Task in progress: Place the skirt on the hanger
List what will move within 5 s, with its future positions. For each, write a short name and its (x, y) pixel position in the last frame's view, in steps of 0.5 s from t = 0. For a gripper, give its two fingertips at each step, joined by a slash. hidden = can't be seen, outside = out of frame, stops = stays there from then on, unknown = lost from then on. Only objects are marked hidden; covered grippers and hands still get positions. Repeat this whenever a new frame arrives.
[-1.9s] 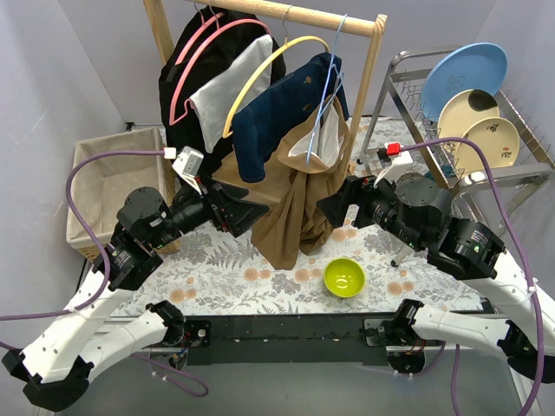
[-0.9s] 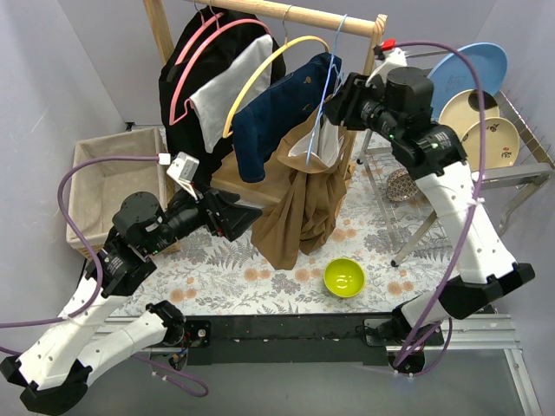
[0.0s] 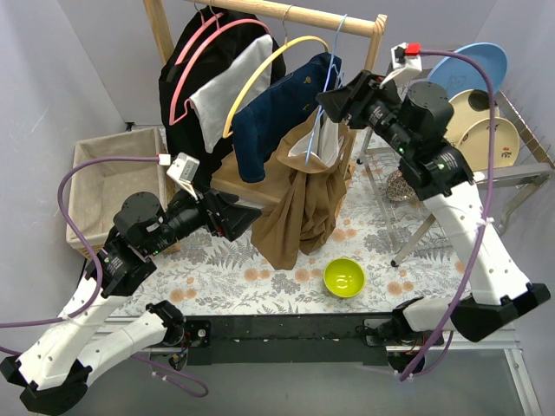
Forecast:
brown pleated skirt: (299, 191) (300, 192) (302, 186) (311, 190) (315, 196) (313, 198) (311, 200) (311, 209) (311, 213) stops
light blue wire hanger: (326, 94) (327, 94) (326, 91) (340, 105) (347, 117) (343, 116) (341, 114) (339, 112) (338, 111) (342, 106) (341, 104)
yellow hanger: (273, 75) (273, 75) (280, 82) (282, 82) (276, 77) (272, 73) (273, 70) (273, 73) (275, 76) (278, 80) (283, 83)
robot's left gripper: (238, 196)/(261, 209) (237, 197)/(260, 210) (242, 185)/(265, 199) (249, 171)/(271, 189) (283, 167)/(295, 194) (320, 171)/(325, 201) (342, 185)/(347, 206) (337, 199)/(337, 201) (337, 202)/(337, 205) (338, 199)/(339, 202) (334, 197)/(336, 202)
robot's right gripper: (319, 95)/(338, 97) (314, 96)/(314, 96) (310, 89)/(310, 89) (331, 101)/(331, 101) (336, 119)/(336, 119) (332, 115)/(332, 115) (329, 112)/(329, 112) (334, 108)/(334, 108) (328, 106)/(328, 106) (328, 97)/(328, 97) (328, 96)/(328, 96)

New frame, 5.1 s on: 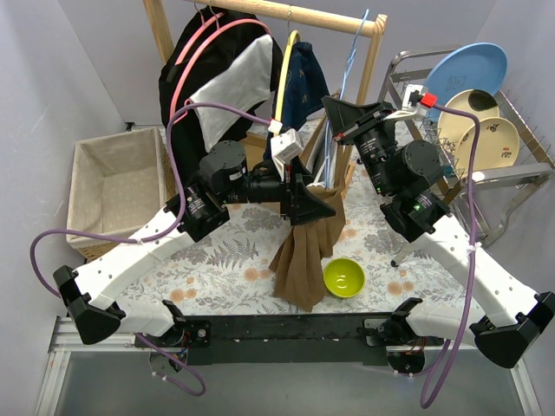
brown pleated skirt: (312, 212) (310, 207) (310, 201) (312, 197) (311, 199) (307, 204) (303, 208) (299, 211) (292, 206) (297, 191) (269, 209)
light blue wire hanger: (340, 104) (335, 104) (332, 104) (333, 103) (337, 105) (341, 110) (328, 109) (320, 103) (331, 98) (382, 137) (421, 195)
yellow hanger: (285, 84) (287, 84) (286, 84) (281, 83) (278, 80) (277, 78) (274, 76) (272, 75) stops
robot's left gripper: (332, 195)/(336, 212) (323, 190)/(332, 223) (316, 179)/(331, 212) (308, 183)/(327, 212) (327, 192)/(330, 195) (316, 190)/(317, 192) (316, 200)/(317, 203) (309, 207)/(309, 211) (301, 206)/(302, 209) (283, 165)/(285, 167) (243, 136)/(246, 138)
robot's right gripper: (328, 96)/(328, 96) (320, 100)/(320, 100) (318, 99)/(318, 99) (318, 98)/(318, 98) (328, 99)/(328, 99) (335, 109)/(335, 109) (321, 104)/(321, 104) (325, 92)/(325, 92) (316, 97)/(316, 97) (390, 145)/(390, 145) (424, 215)/(424, 215)

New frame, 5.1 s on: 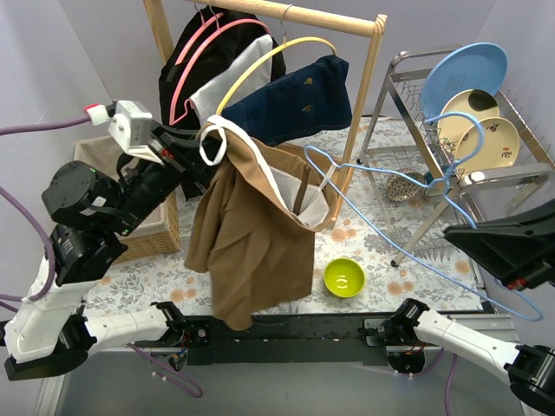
brown pleated skirt: (258, 218) (227, 180) (188, 159) (146, 142) (136, 131) (180, 133) (125, 155) (124, 183) (128, 190) stops
light blue wire hanger: (429, 211) (442, 242) (434, 240) (417, 223) (404, 211) (397, 211) (389, 210) (377, 209) (366, 202) (352, 163) (338, 119)
dark blue denim skirt: (286, 107) (286, 107) (286, 108) (285, 110) (285, 110) (287, 106) (284, 110) (287, 111) (292, 111) (293, 115) (295, 115)
yellow hanger: (273, 71) (273, 71) (273, 71) (273, 70) (273, 70) (274, 69) (272, 72) (274, 77) (280, 81) (287, 84) (294, 84)
robot's left gripper: (231, 130)/(234, 132) (186, 89)/(191, 91) (195, 85)/(199, 86) (72, 45)/(78, 45) (121, 31)/(127, 30) (99, 28)/(104, 27) (24, 49)/(28, 47) (103, 158)/(111, 154) (108, 172)/(136, 151) (133, 131)/(166, 122) (176, 163)/(201, 171)
robot's right gripper: (444, 227)/(444, 227) (456, 257)/(456, 257) (422, 254)/(422, 254) (425, 228)/(425, 228) (402, 216)/(402, 216) (395, 216)/(395, 216) (389, 216)/(389, 216) (368, 217)/(368, 217) (362, 209)/(362, 209) (339, 159)/(339, 159) (326, 112)/(326, 112)

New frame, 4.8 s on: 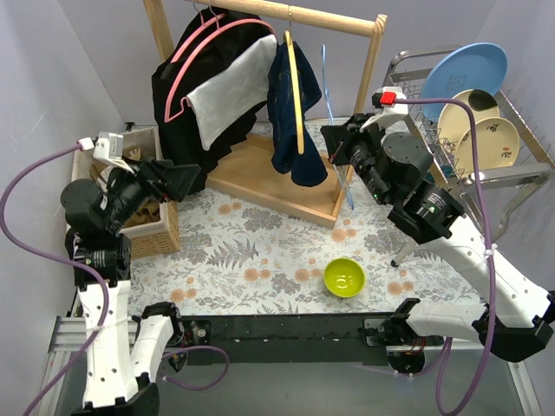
light blue wire hanger: (337, 132) (341, 94) (352, 88) (344, 93) (344, 93) (345, 95) (350, 91) (352, 89) (339, 88) (349, 88) (346, 88)
dark blue denim skirt: (296, 114) (293, 117) (295, 117) (293, 117) (294, 115) (295, 108) (292, 91) (293, 91) (289, 98) (279, 106) (273, 116)
yellow hanger: (294, 84) (295, 84) (296, 84) (296, 84) (296, 83) (299, 79) (304, 69) (306, 69) (298, 81) (284, 92) (271, 101)
pink hanger with white cloth: (221, 82) (221, 82) (221, 82) (221, 82) (221, 82) (223, 79) (230, 75) (229, 82) stops
robot's left gripper: (171, 161)/(197, 164) (186, 158)/(207, 168) (197, 132)/(211, 141) (249, 113)/(262, 122) (294, 97)/(309, 103) (311, 89)/(318, 91) (319, 93)/(320, 93) (320, 89)/(321, 89) (311, 99)/(313, 99) (298, 113)/(299, 113) (286, 125)/(287, 125)
robot's right gripper: (324, 127)/(324, 127) (329, 89)/(329, 89) (346, 79)/(346, 79) (334, 93)/(345, 95) (354, 117)/(382, 120) (366, 138)/(392, 137) (367, 148)/(390, 143) (373, 151)/(395, 145) (356, 161)/(377, 151) (334, 180)/(349, 162) (298, 188)/(311, 166)

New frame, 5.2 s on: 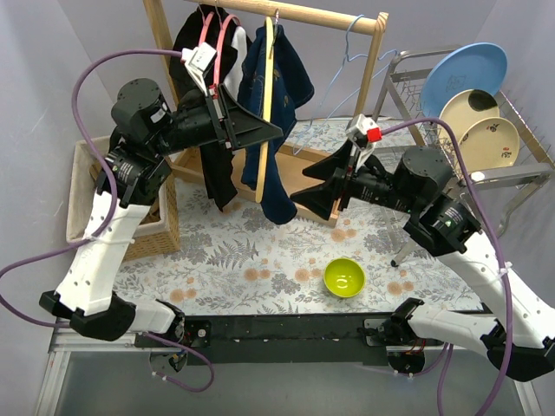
dark blue denim skirt: (271, 120) (268, 123) (268, 132) (274, 145) (303, 156) (369, 210) (422, 299) (315, 274) (367, 331) (323, 325) (321, 308)
yellow hanger: (266, 104) (261, 111) (248, 120) (227, 131) (213, 131) (191, 122) (205, 119) (263, 132) (281, 112) (273, 90) (281, 84)
robot's left gripper: (281, 130)/(282, 130) (277, 134)/(277, 134) (267, 141)/(268, 141) (239, 170)/(239, 170) (227, 178)/(228, 179) (206, 175)/(208, 176) (222, 163)/(223, 164) (279, 152)/(280, 151) (296, 121)/(297, 120) (285, 97)/(286, 95) (290, 90)/(290, 89)
robot's right gripper: (290, 195)/(302, 172) (261, 205)/(265, 198) (296, 190)/(296, 190) (333, 162)/(333, 162) (416, 162)/(416, 162) (507, 200)/(507, 200) (442, 217)/(442, 217) (358, 222)/(358, 222) (331, 251)/(331, 251) (343, 277)/(343, 277) (343, 275)/(343, 275)

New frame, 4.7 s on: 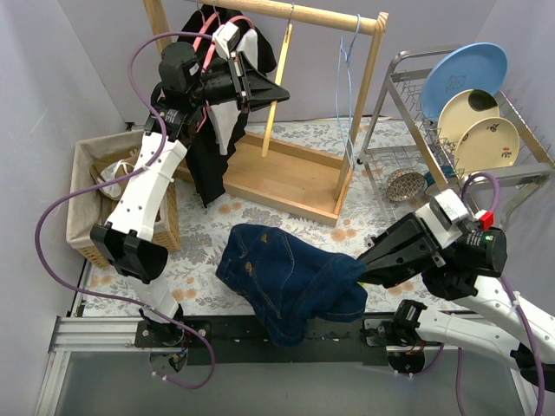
dark blue denim skirt: (292, 281) (346, 331) (338, 320) (299, 277) (256, 243) (224, 225) (166, 179) (140, 160) (121, 161) (123, 182) (129, 190)
yellow hanger: (277, 86) (284, 82) (286, 81) (287, 81) (287, 81) (290, 81) (285, 81) (287, 80) stops
robot's left gripper: (288, 95)/(289, 93) (287, 93)/(289, 87) (262, 112)/(269, 106) (237, 175)/(244, 205) (246, 208)/(247, 239) (237, 206)/(238, 208) (133, 142)/(137, 143) (113, 117)/(117, 116) (58, 130)/(61, 128) (122, 179)/(125, 177) (131, 199)/(151, 177)
robot's right gripper: (341, 274)/(341, 274) (348, 277)/(348, 277) (336, 254)/(336, 254) (296, 191)/(296, 191) (233, 168)/(233, 168) (235, 171)/(236, 158) (302, 204)/(299, 166) (313, 216)/(315, 177) (342, 223)/(346, 182) (339, 227)/(346, 188) (344, 228)/(352, 190)

